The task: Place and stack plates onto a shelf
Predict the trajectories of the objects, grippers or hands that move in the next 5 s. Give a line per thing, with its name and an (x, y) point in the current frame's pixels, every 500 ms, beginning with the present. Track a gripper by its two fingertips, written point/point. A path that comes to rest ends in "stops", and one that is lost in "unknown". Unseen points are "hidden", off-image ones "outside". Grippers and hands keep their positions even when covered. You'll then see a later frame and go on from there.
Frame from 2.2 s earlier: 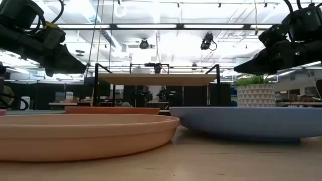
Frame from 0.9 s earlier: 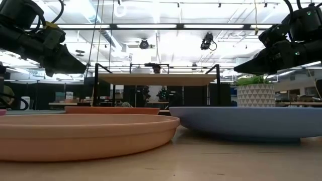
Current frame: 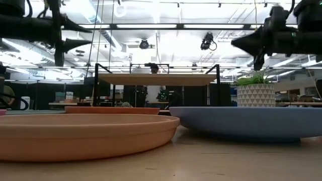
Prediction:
blue plate: (258, 123) (258, 123) (258, 123) (258, 123) (258, 123) (258, 123) (258, 123) (258, 123) (258, 123) (248, 112) (222, 85)
robot's left gripper: (92, 40)/(92, 30) outside outside outside outside outside outside outside stops
robot's right gripper: (231, 41)/(231, 42) (241, 2)/(240, 3) outside outside outside (233, 33)/(233, 34) (257, 69)/(256, 73) (257, 82)/(255, 89) (268, 109)/(267, 114) (260, 121)/(260, 122) (234, 71)/(234, 72)

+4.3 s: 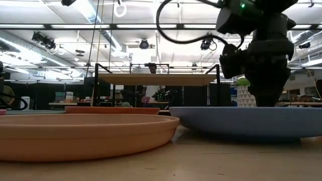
blue plate: (258, 123) (232, 96) (206, 69) (186, 50) (188, 64) (187, 69) stops
robot's left gripper: outside outside outside outside outside outside outside (78, 2)/outside (79, 10)/(76, 0) (83, 4)/outside outside
robot's right gripper: (262, 119)/(262, 122) (254, 107)/(254, 108) (212, 46)/(213, 47) (203, 54)/(203, 55) (205, 70)/(206, 71) (207, 71)/(208, 71) (209, 66)/(213, 68) (199, 40)/(203, 42) (187, 13)/(190, 17) (194, 31)/(197, 36) (228, 82)/(224, 83)

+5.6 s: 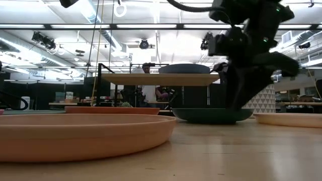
dark green plate: (212, 115) (212, 115) (190, 56) (185, 49) (185, 56) (185, 62) (185, 67) stops
robot's left gripper: outside outside outside outside outside outside outside (69, 16)/(62, 6) outside outside outside
robot's right gripper: (233, 111)/(225, 108) (237, 120)/(233, 118) (221, 50)/(219, 51) (182, 5)/(181, 5) (185, 39)/(184, 39) (190, 61)/(189, 61) (189, 43)/(188, 44) (194, 19)/(195, 26) (177, 50)/(182, 58) (162, 80)/(172, 87) (154, 104)/(166, 110)

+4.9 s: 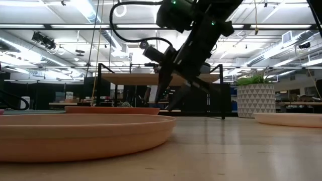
red plate: (112, 113) (112, 113) (124, 84) (167, 35) (182, 46) (185, 63) (183, 64) (183, 64) (183, 64) (183, 64) hidden
peach plate: (70, 137) (70, 137) (68, 144) (68, 145) (68, 145) (68, 145) (68, 145) (68, 145) (68, 145) (72, 133) (80, 101)
robot's left gripper: outside outside outside outside outside outside outside (42, 23)/(36, 7) (54, 74)/(55, 64) (74, 97)/(80, 89) (87, 120)/(93, 115)
robot's right gripper: (156, 103)/(168, 109) (150, 114)/(160, 119) (162, 97)/(164, 98) (193, 33)/(194, 34) (206, 51)/(206, 52) (203, 60)/(208, 63) (207, 36)/(211, 39) (201, 26)/(205, 29) (202, 17)/(206, 20) (199, 15)/(203, 19) (192, 6)/(195, 10)

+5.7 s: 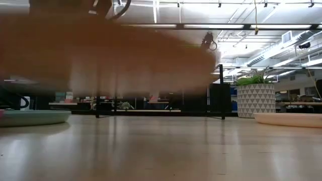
peach plate: (93, 56) (105, 60) (116, 64) (128, 67) (133, 68) (136, 69) stops
robot's left gripper: (90, 87)/(90, 87) (134, 31)/(135, 30) (115, 47)/(115, 47) (113, 64)/(114, 63) (120, 65)/(121, 64) (121, 64)/(124, 63) (115, 35)/(118, 31) (64, 62)/(66, 58) (58, 96)/(59, 95) (50, 106)/(53, 106) (44, 114)/(46, 115)
robot's right gripper: outside outside outside (210, 2)/(213, 5) (210, 1)/(213, 5) (209, 0)/(212, 4) outside/(211, 4) outside/(210, 2) stops

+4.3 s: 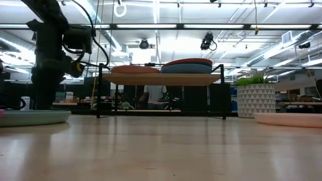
pale green plate: (29, 118) (29, 118) (43, 119) (85, 81) (132, 36) (136, 53) (134, 64) (133, 67) stops
robot's left gripper: (48, 106)/(50, 106) (47, 111)/(49, 111) (41, 118)/(41, 118) (72, 90)/(72, 89) (117, 40)/(118, 39) (122, 55)/(122, 55) (120, 61)/(123, 60) outside (38, 59)/(23, 48) (6, 107)/outside outside

